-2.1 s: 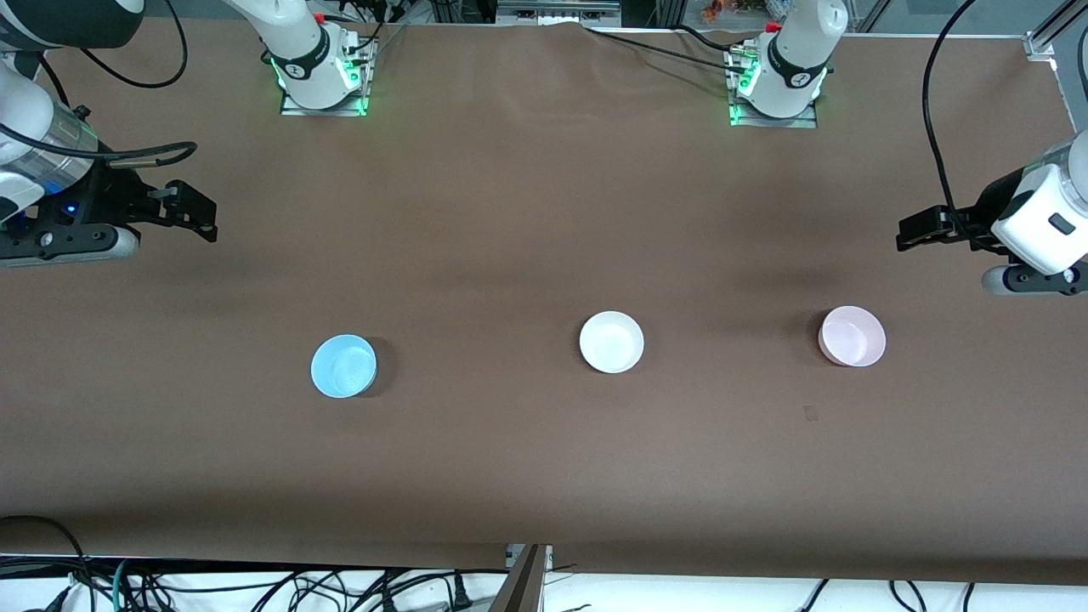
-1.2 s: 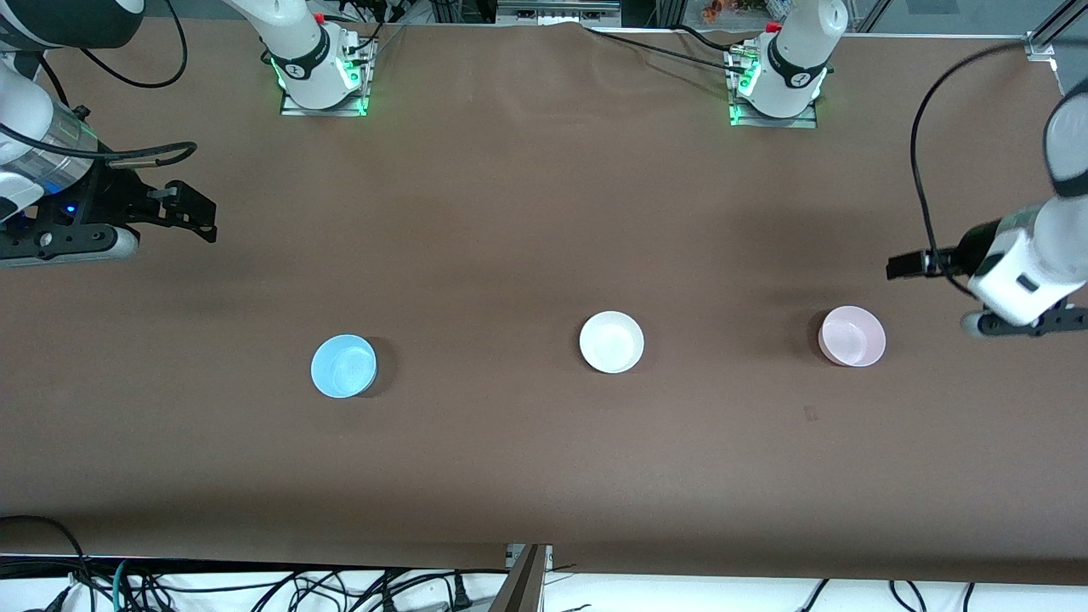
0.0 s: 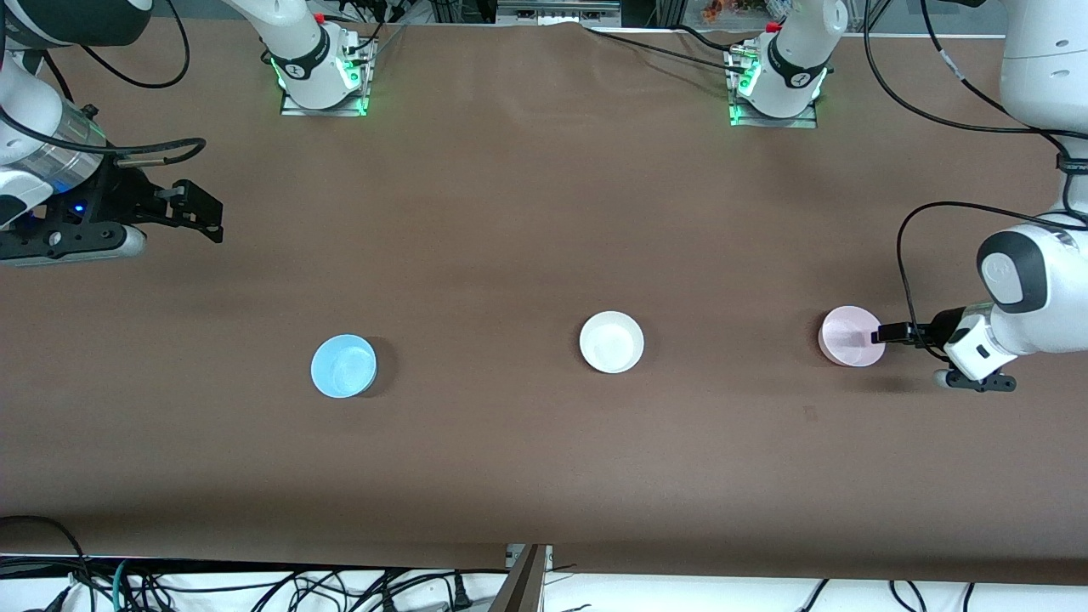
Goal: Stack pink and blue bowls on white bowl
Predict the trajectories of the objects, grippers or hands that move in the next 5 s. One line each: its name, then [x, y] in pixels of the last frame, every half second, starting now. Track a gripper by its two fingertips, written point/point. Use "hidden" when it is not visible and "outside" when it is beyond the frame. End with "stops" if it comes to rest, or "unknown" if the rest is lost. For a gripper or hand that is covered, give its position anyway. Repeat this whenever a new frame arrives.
pink bowl: [852, 337] [852, 337] [852, 337] [817, 339] [782, 342] [716, 338] [634, 334] [614, 338] stops
blue bowl: [343, 365] [343, 365] [343, 365] [343, 365] [343, 365] [343, 365] [343, 365] [343, 365] [346, 369] [351, 375] [405, 372]
robot's left gripper: [874, 339]/[914, 343] [859, 332]/[893, 335] [865, 332]/[887, 334] [876, 333]/[880, 334] [866, 341]/[867, 341] [732, 337]/[733, 337] [657, 332]/[659, 332] [641, 336]/[642, 336] [639, 334]/[640, 334] [638, 334]/[639, 334] [629, 342]/[645, 341]
robot's right gripper: [147, 244]/[217, 238] [147, 244]/[217, 238] [146, 245]/[217, 238] [149, 254]/[218, 248] [169, 283]/[234, 279] [169, 310]/[231, 307] [238, 360]/[289, 357] [289, 378]/[329, 375] [304, 375]/[328, 374] [322, 377]/[323, 377] [381, 368]/[382, 368]

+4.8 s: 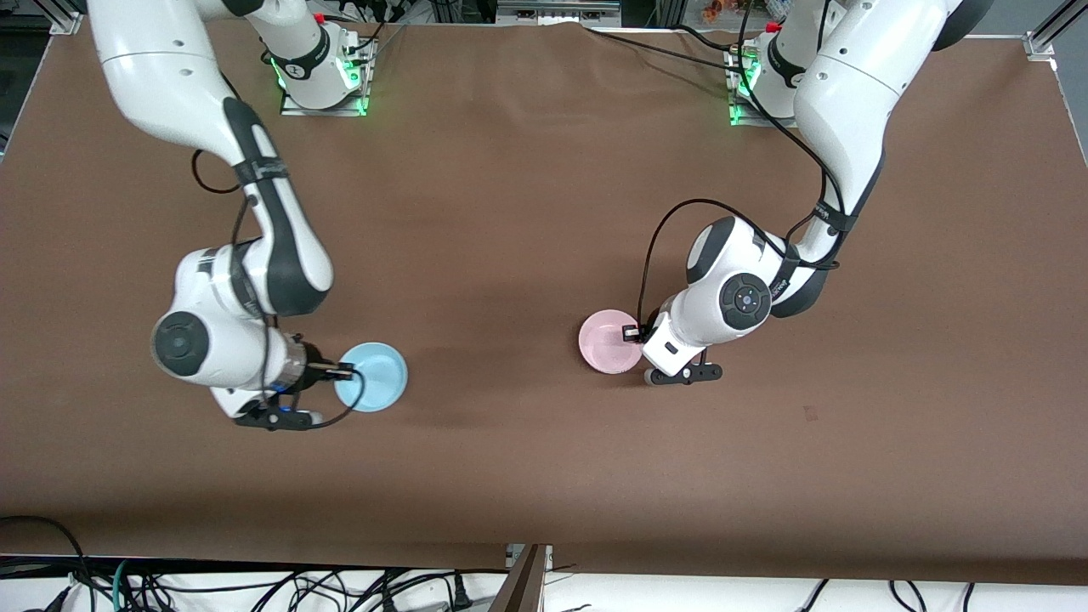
blue bowl: [371, 377] [444, 366] [531, 347] [598, 331] [614, 335] stops
robot's left gripper: [636, 338]/[638, 338] [633, 346]/[666, 343] [757, 325]/[808, 310] [860, 287]/[917, 273] [910, 257]/[977, 249] [906, 256]/[972, 250] stops
robot's right gripper: [339, 375]/[340, 375] [417, 359]/[418, 360] [506, 335]/[507, 336] [586, 309]/[587, 310] [590, 318]/[591, 319] [588, 323]/[589, 323] [588, 321]/[589, 321] [582, 318]/[602, 330] [520, 332]/[562, 358] [332, 306]/[389, 322] [162, 269]/[227, 274]

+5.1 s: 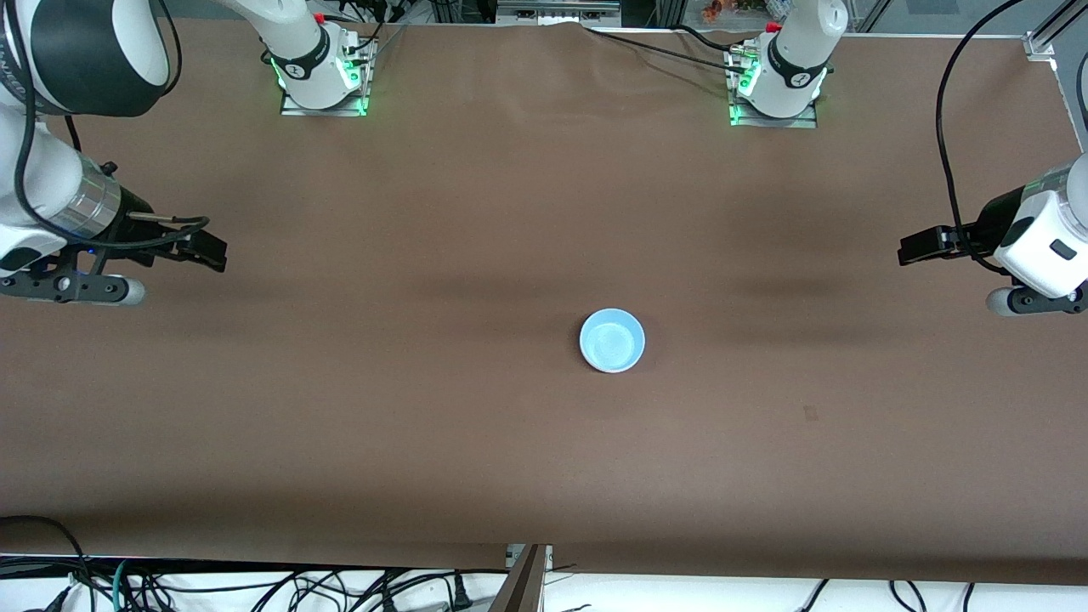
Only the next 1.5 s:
robot's right gripper: [155, 261]/[220, 266] [197, 228]/[261, 226] [165, 236]/[229, 238] [162, 227]/[226, 228]

